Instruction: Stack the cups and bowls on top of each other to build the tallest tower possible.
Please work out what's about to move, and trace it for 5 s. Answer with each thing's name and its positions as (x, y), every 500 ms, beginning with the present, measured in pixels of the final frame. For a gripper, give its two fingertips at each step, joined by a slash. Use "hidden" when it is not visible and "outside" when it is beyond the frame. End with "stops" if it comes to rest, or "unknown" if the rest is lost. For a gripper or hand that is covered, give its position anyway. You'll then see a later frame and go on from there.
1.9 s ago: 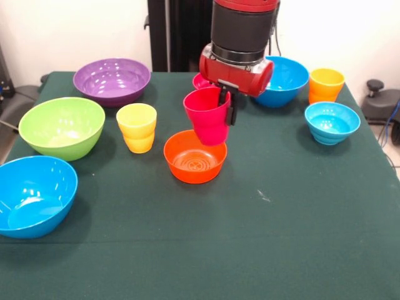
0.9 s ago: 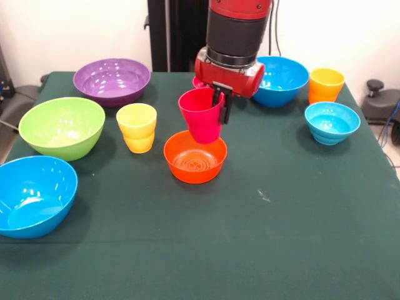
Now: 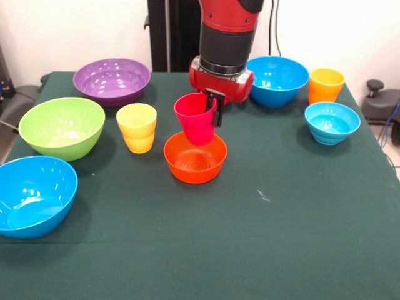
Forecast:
pink cup: (197, 118) (201, 121) (204, 121) (202, 120) (198, 118) (198, 118) (195, 121) (189, 128) (191, 133) stops
gripper: (215, 125)/(215, 125) (220, 128)/(220, 128) (224, 128)/(224, 128) (224, 127)/(224, 127) (217, 125)/(217, 125) (217, 125)/(217, 125) (216, 127)/(216, 127) (210, 136)/(210, 136) (211, 140)/(211, 140) stops

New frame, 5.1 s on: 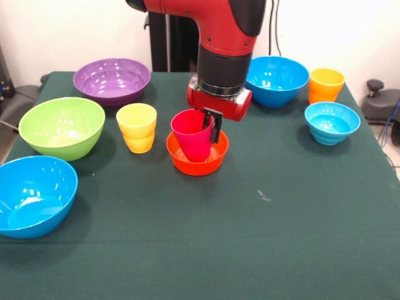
pink cup: (193, 135) (193, 135) (198, 141) (199, 144) stops
gripper: (213, 142)/(213, 142) (213, 142)/(213, 142) (213, 142)/(213, 142) (223, 145)/(202, 138) (223, 145)/(202, 138) (222, 138)/(201, 131) (223, 125)/(202, 118) (231, 115)/(209, 109) (235, 96)/(213, 90) (226, 85)/(204, 79) (211, 85)/(190, 78)

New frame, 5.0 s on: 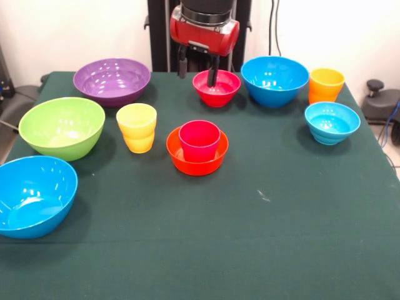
gripper: (210, 85)/(189, 79) (210, 86)/(188, 79) (210, 86)/(189, 79) (217, 89)/(196, 83) (234, 89)/(216, 83) (233, 85)/(219, 77) (221, 87)/(208, 78) (222, 93)/(209, 84) (222, 93)/(209, 84) (223, 97)/(210, 88) (228, 102)/(215, 94)

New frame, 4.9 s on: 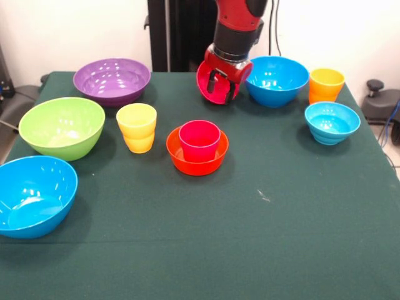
small pink bowl: (217, 81) (218, 82) (217, 82) (217, 81) (217, 80) (219, 78) (227, 72) (227, 65) stops
gripper: (227, 102)/(214, 93) (230, 102)/(217, 94) (230, 102)/(216, 94) (231, 101)/(217, 93) (233, 94)/(219, 86) (232, 90)/(218, 82) (227, 79)/(214, 71) (232, 71)/(219, 63) (238, 74)/(225, 66) stops

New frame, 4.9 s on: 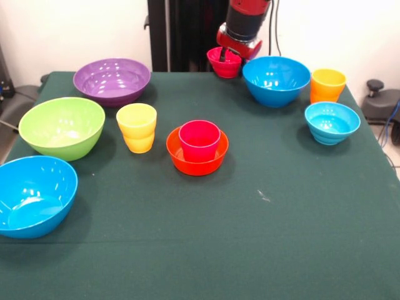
small pink bowl: (227, 62) (227, 62) (216, 57) (213, 56) (209, 55) (200, 54) (195, 72) (204, 82) (229, 86) (261, 91) (279, 112)
gripper: (239, 75)/(226, 68) (238, 77)/(225, 70) (230, 69)/(230, 69) (229, 69)/(229, 69) (225, 67)/(225, 67) (219, 65)/(219, 65) (212, 84)/(212, 84) (223, 100)/(223, 100) (246, 106)/(246, 106) (285, 106)/(285, 106) (303, 127)/(303, 127)

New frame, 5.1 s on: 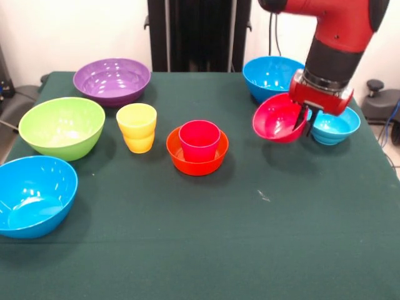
small pink bowl: (280, 118) (279, 126) (282, 130) stops
gripper: (303, 130)/(303, 130) (299, 144)/(299, 144) (299, 149)/(284, 141) (300, 145)/(282, 135) (316, 137)/(297, 127) (334, 135)/(313, 125) (371, 129)/(349, 120) (384, 127)/(363, 118) (374, 130)/(355, 120) (368, 131)/(349, 120) (365, 145)/(345, 135)

